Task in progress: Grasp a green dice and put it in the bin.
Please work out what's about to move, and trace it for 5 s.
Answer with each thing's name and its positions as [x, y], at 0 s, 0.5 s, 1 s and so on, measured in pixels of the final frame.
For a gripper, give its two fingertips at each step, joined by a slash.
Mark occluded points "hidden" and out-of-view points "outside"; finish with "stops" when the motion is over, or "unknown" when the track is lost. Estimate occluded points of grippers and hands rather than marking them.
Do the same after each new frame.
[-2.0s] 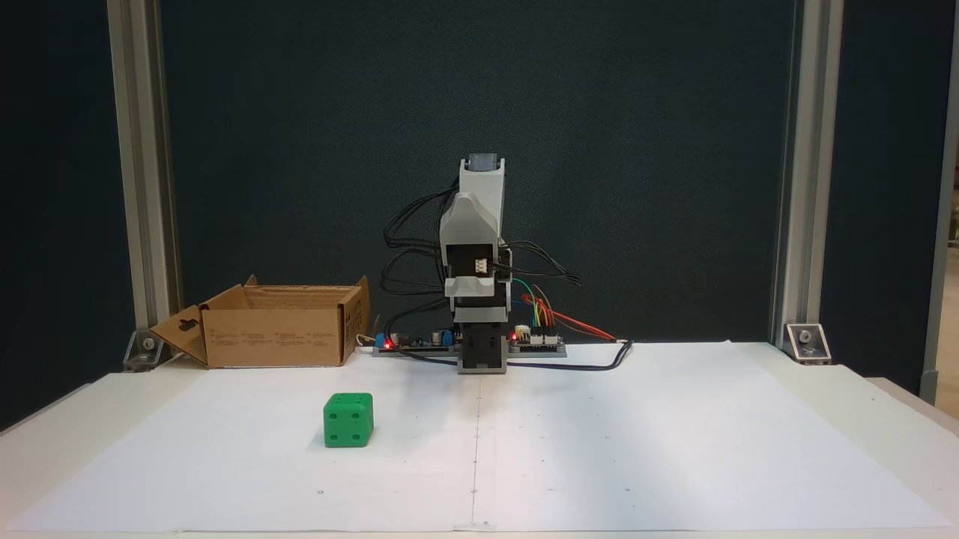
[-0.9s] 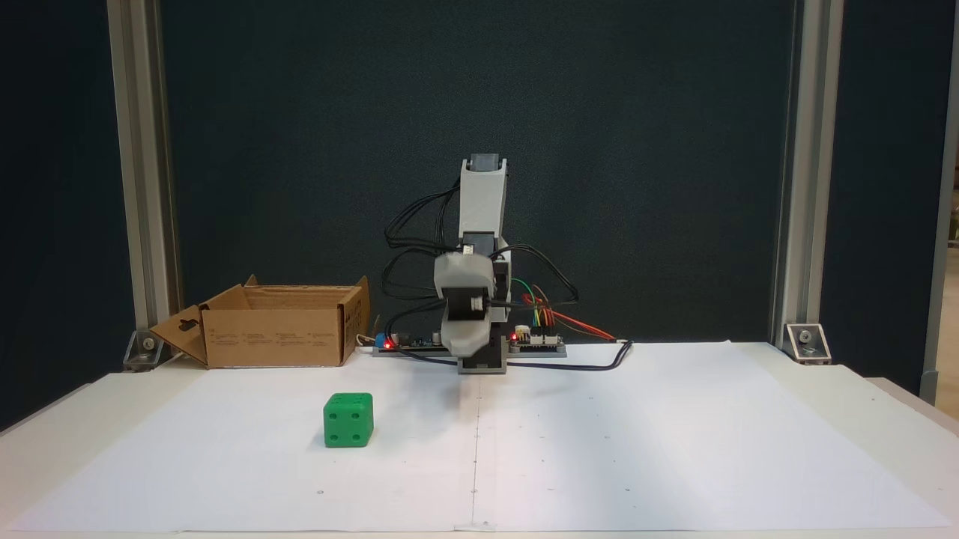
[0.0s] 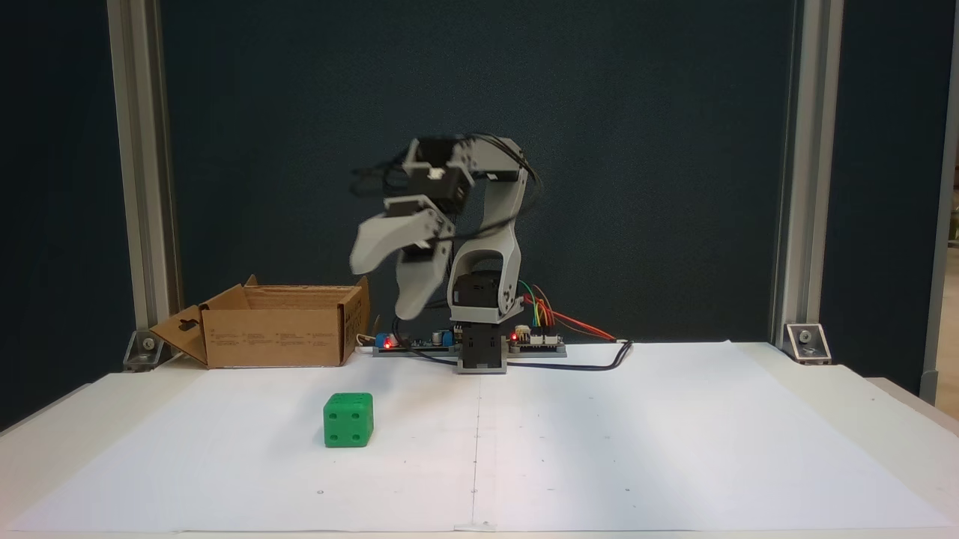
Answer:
gripper: [353, 270]/[391, 303] [332, 278]/[377, 288] [333, 296]/[360, 295] [321, 336]/[345, 326] [323, 360]/[347, 345] [340, 385]/[357, 367] [341, 398]/[357, 379] [338, 403]/[354, 383] [337, 416]/[354, 393] [337, 442]/[354, 414] [330, 452]/[348, 426]

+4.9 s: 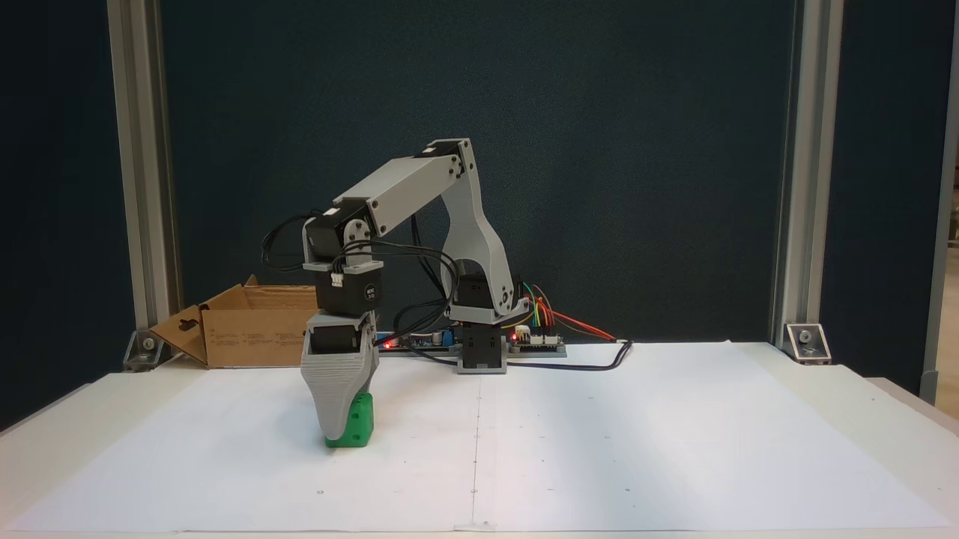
green dice: [348, 419] [348, 419] [348, 419] [348, 419] [348, 419] [348, 419] [353, 394] [353, 290] [300, 207] [294, 250] [279, 307]
gripper: [330, 452]/[349, 425] [329, 452]/[347, 426] [335, 453]/[351, 427] [336, 453]/[351, 428] [336, 453]/[352, 428] [335, 453]/[353, 429] [343, 448]/[353, 435] [354, 284]/[363, 284] [264, 204]/[290, 215] [263, 252]/[287, 257] [241, 302]/[274, 305]

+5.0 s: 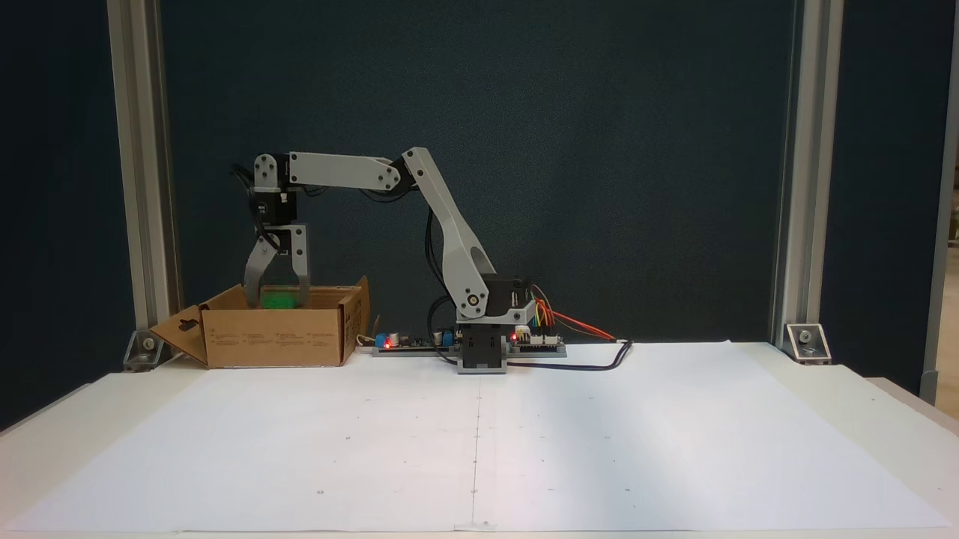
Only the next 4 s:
gripper: [241, 302]/[274, 305] [155, 141]/[203, 184] [331, 51]/[365, 127] [504, 204]/[505, 258] [463, 231]/[471, 293] [462, 197]/[468, 266] [466, 182]/[469, 248] [467, 201]/[470, 266] [468, 206]/[470, 271]

